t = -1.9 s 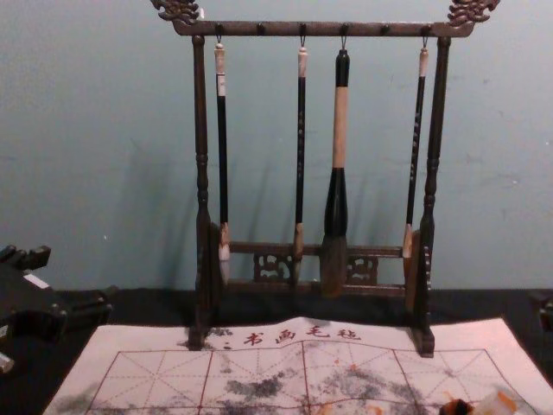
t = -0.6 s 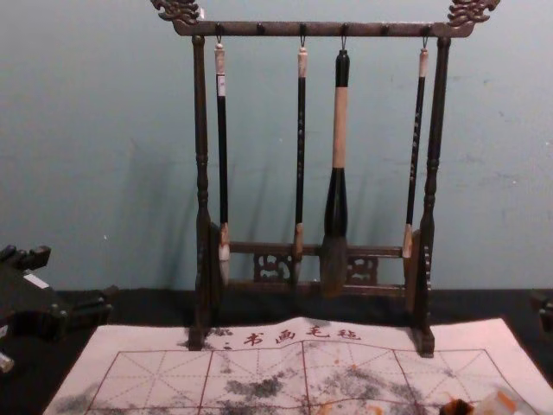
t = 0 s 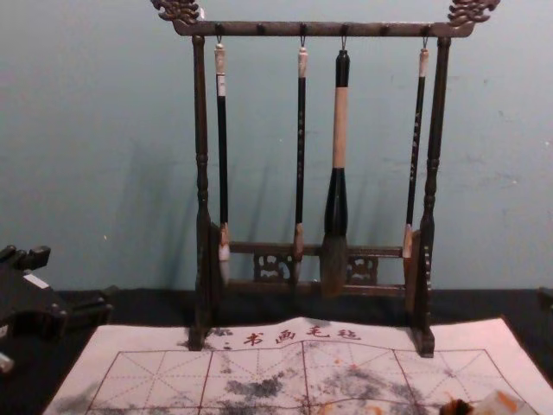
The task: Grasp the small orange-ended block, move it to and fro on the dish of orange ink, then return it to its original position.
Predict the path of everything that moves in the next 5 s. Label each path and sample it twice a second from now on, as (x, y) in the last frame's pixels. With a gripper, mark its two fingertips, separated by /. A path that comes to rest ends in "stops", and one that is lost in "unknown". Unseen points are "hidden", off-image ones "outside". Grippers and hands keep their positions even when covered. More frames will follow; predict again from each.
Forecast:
robot's right gripper: (547, 294)/outside (545, 303)/outside (510, 373)/outside outside/(536, 372) outside/(534, 382) outside/(535, 380) outside/(534, 381) (496, 413)/(523, 389) (512, 406)/(518, 400) (513, 406)/(519, 400) (515, 394)/(521, 388)

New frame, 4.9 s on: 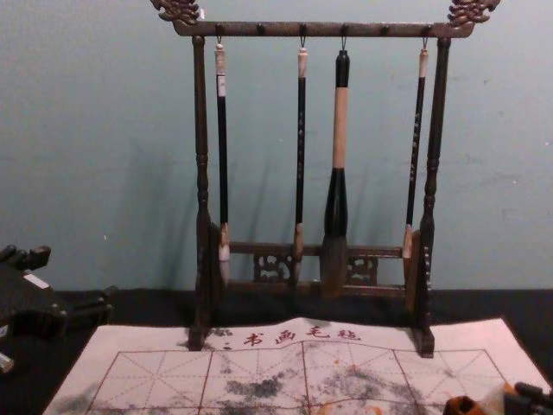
small orange-ended block: (492, 404) (487, 393) (499, 361) (471, 333) (440, 308) (390, 327) (353, 359) (340, 391) (334, 407) (334, 410) (326, 403)
robot's right gripper: (515, 400)/(520, 395) (520, 377)/(525, 372) (536, 344)/(541, 339) (524, 300)/(530, 295) (470, 287)/(475, 281) (416, 302)/(420, 296) (377, 331)/(380, 324) (359, 368)/(361, 359) (349, 404)/(351, 394) (346, 412)/(347, 401) (340, 396)/(341, 386)

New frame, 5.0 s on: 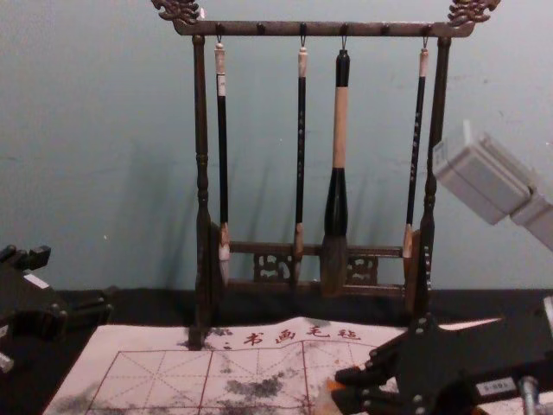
small orange-ended block: (326, 403) (346, 402) (356, 405) (333, 408) (319, 406) (321, 399) (352, 399) (354, 409) (329, 407) (317, 402) (339, 400)
robot's right gripper: (340, 396)/(341, 386) (358, 392)/(359, 382) (368, 402)/(370, 392) outside/(342, 406) (326, 403)/(327, 393) (333, 384)/(335, 375) (363, 386)/(365, 376) (366, 410)/(367, 399) (338, 413)/(340, 403) (325, 394)/(327, 384) (352, 383)/(354, 374)

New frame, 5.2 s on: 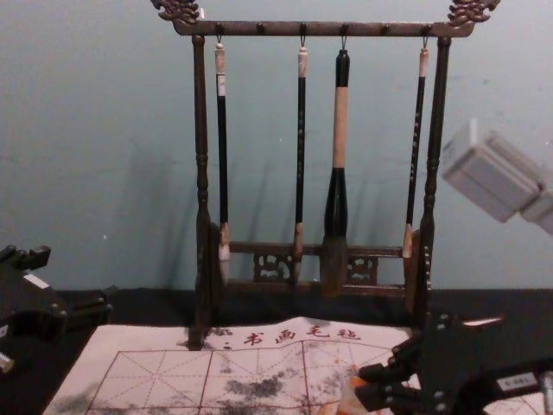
small orange-ended block: (352, 401) (343, 409) (328, 410) (329, 402) (340, 394) (375, 367) (448, 324) (477, 350) (505, 375) (510, 384) (503, 389)
robot's right gripper: (363, 390)/(365, 380) (356, 411)/(357, 400) outside/(338, 405) (345, 394)/(348, 384) (365, 378)/(367, 368) (400, 351)/(403, 342) (479, 307)/(483, 300) (524, 332)/(527, 324) (545, 359)/(548, 350) (545, 365)/(547, 357) (536, 371)/(538, 363)

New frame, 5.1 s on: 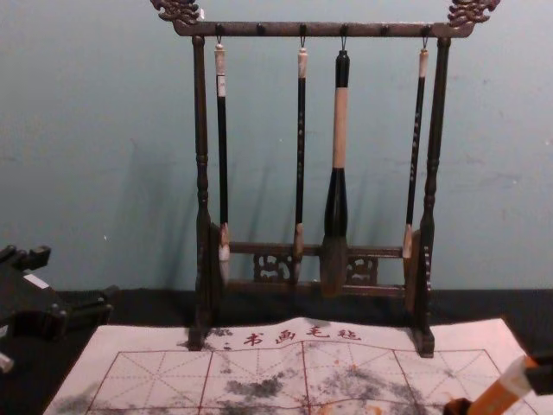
small orange-ended block: (501, 390) (499, 393) (494, 396) (490, 398) (490, 400) (491, 402) (492, 404) (493, 406) stops
robot's right gripper: (535, 372)/(538, 364) (527, 376)/(530, 367) (520, 380)/(523, 372) (510, 388)/(512, 380) (508, 395)/(510, 386) (508, 394)/(510, 386) (508, 393)/(510, 385) (503, 400)/(509, 379) outside/(511, 365) outside/(514, 358) (481, 373)/(510, 314)

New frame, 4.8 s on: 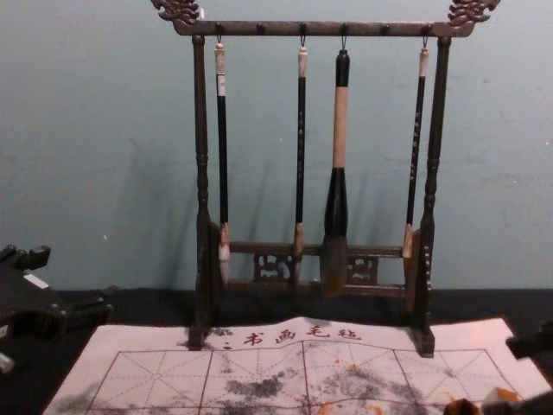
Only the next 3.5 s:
robot's right gripper: (492, 413)/(512, 347) (500, 292)/(550, 249) outside outside stops

